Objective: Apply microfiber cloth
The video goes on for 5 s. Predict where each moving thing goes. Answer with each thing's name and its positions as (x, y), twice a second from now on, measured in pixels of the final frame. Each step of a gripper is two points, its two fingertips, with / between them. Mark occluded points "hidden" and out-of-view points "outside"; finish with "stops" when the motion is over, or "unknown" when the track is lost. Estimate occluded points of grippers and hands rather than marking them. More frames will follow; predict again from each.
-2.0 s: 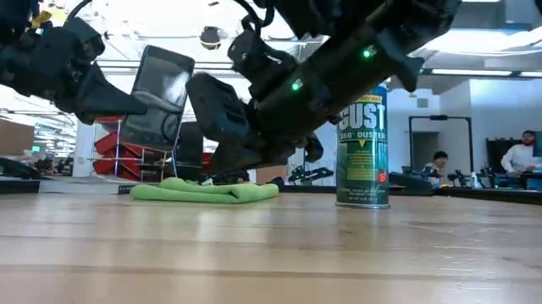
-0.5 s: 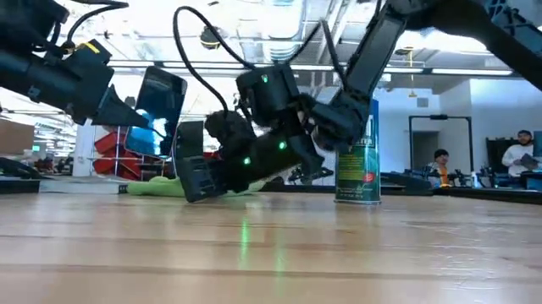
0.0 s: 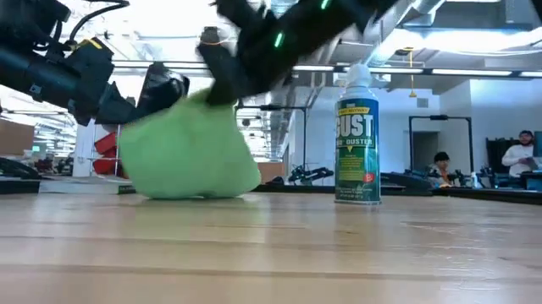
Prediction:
smartphone in pink case: (158, 110) (169, 84) (188, 89) (197, 75) (202, 69) (201, 69) (201, 68) (201, 70) (201, 75) (204, 65) (203, 69)
green microfiber cloth: (188, 149) (190, 97) (189, 61) (188, 109) (188, 138) (196, 142) (204, 146) (206, 135) (199, 103) (178, 119) (190, 128)
left gripper: (150, 118)/(147, 116) (165, 92)/(163, 89) (180, 90)/(177, 88) (186, 80)/(184, 77) (190, 77)/(188, 74) (192, 77)/(189, 75) (194, 78)/(191, 75) (194, 81)/(191, 78) (190, 88)/(188, 85) (194, 75)/(191, 73) (195, 79)/(192, 76)
right gripper: (206, 102)/(212, 103) (206, 29)/(210, 31) (203, 4)/(208, 6) (200, 47)/(206, 49) (196, 76)/(201, 78) (200, 82)/(205, 84) (203, 88)/(209, 89) (204, 77)/(209, 79) (200, 41)/(205, 43) (205, 76)/(210, 77) (199, 67)/(204, 69)

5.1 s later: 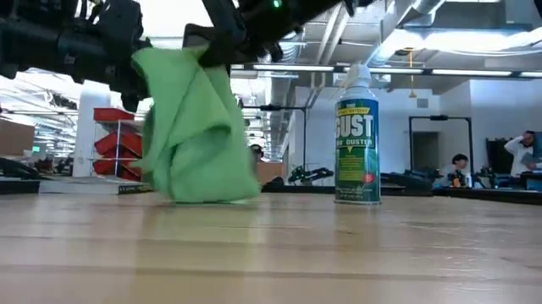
smartphone in pink case: (203, 71) (201, 90) (199, 80) (196, 77) (191, 92) (190, 80) (190, 67) (186, 63) (183, 65) (182, 69) (183, 63)
green microfiber cloth: (195, 128) (213, 77) (210, 85) (205, 95) (205, 77) (228, 125) (242, 167) (242, 177) (241, 175) (239, 170) (239, 169)
left gripper: (195, 80)/(192, 78) (192, 95)/(190, 92) (193, 85)/(191, 83) (190, 80)/(187, 78) (182, 91)/(180, 88) (183, 88)/(181, 85) (183, 77)/(181, 75) (178, 72)/(175, 69) (174, 73)/(172, 71) stops
right gripper: (197, 62)/(202, 64) (204, 30)/(209, 32) (208, 30)/(213, 32) (204, 27)/(209, 29) (202, 14)/(207, 15) (220, 66)/(225, 67) (239, 131)/(244, 132) (246, 157)/(251, 158) (256, 144)/(261, 146) (272, 121)/(277, 126) (301, 85)/(305, 94)

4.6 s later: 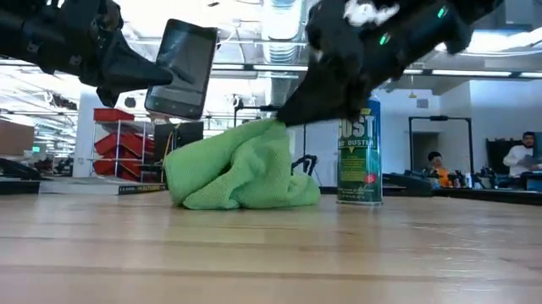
right gripper: (275, 117)/(280, 122) (308, 77)/(311, 87) (364, 86)/(371, 95) outside outside outside outside outside outside outside outside

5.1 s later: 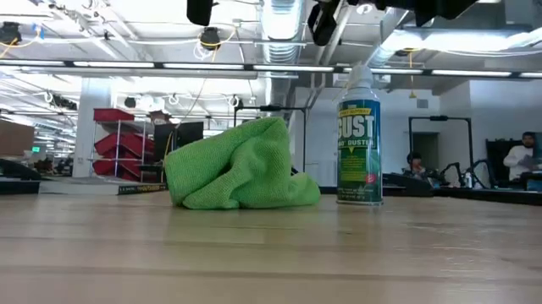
smartphone in pink case: hidden hidden hidden (302, 0) (313, 0) (365, 1) (412, 34) (439, 91) (445, 106) stops
left gripper: outside outside outside outside outside (214, 8)/(211, 6) (231, 36)/(228, 37) (272, 72)/(269, 73) (317, 99)/(314, 101) (321, 131)/(318, 132) (341, 153)/(338, 152)
right gripper: outside outside outside outside outside outside (405, 56)/(409, 58) (417, 91)/(421, 93) (425, 106)/(429, 106) stops

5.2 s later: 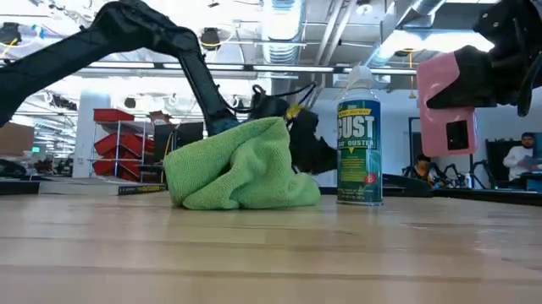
smartphone in pink case: (446, 104) (448, 103) (449, 105) (450, 106) (451, 107) (451, 107) (451, 107) (452, 107) (456, 104) (462, 102) (463, 101)
green microfiber cloth: (239, 169) (239, 169) (239, 169) (239, 168) (239, 168) (239, 168) (239, 168) (239, 168) (239, 168) (239, 168) (210, 173)
air duster spray can: (360, 137) (357, 131) (368, 124) (371, 124) (371, 124) (371, 124) (373, 124) (375, 124) (375, 124) (375, 124) (346, 129)
left gripper: (349, 161)/(346, 160) (352, 172)/(347, 171) (357, 175)/(351, 172) (350, 152)/(346, 152) (337, 80)/(331, 81) (363, 5)/(348, 8) (420, 30)/(374, 40) (477, 55)/(401, 72) (476, 69)/(390, 106) (449, 152)/(354, 169) (356, 186)/(294, 187)
right gripper: (426, 105)/(430, 105) (428, 104)/(432, 104) (429, 106)/(433, 106) (429, 107)/(433, 107) (429, 108)/(434, 108) (430, 108)/(434, 108) (430, 108)/(435, 108) (431, 107)/(435, 107) (434, 104)/(439, 105) (440, 102)/(444, 103) (440, 101)/(445, 102)

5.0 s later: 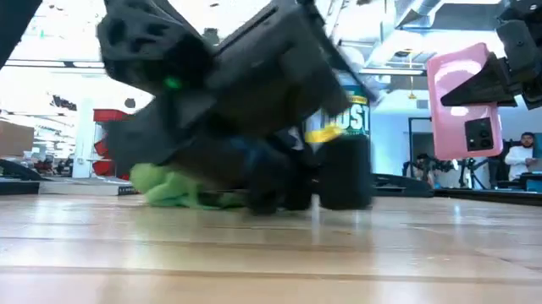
smartphone in pink case: (463, 101) (463, 100) (463, 99) (463, 98) (463, 98) (463, 98) (463, 98) (464, 98) (468, 98) (474, 97) (478, 95)
green microfiber cloth: (210, 173) (200, 172) (193, 175) (166, 184) (160, 183) (154, 183) stops
air duster spray can: (346, 129) (345, 129) (342, 130) (329, 132) stops
left gripper: (356, 186)/(294, 187) (412, 130)/(328, 149) (419, 135)/(335, 153) (370, 162)/(297, 175) (376, 149)/(303, 162) (382, 136)/(308, 149) outside outside outside outside (405, 33)/(369, 42)
right gripper: (440, 101)/(445, 102) (440, 100)/(444, 101) (440, 99)/(444, 100) (440, 99)/(445, 100) (440, 98)/(445, 99) (440, 98)/(445, 99) (440, 98)/(445, 99) (441, 98)/(445, 99) (444, 99)/(449, 99) (451, 98)/(455, 98) (453, 96)/(458, 97)

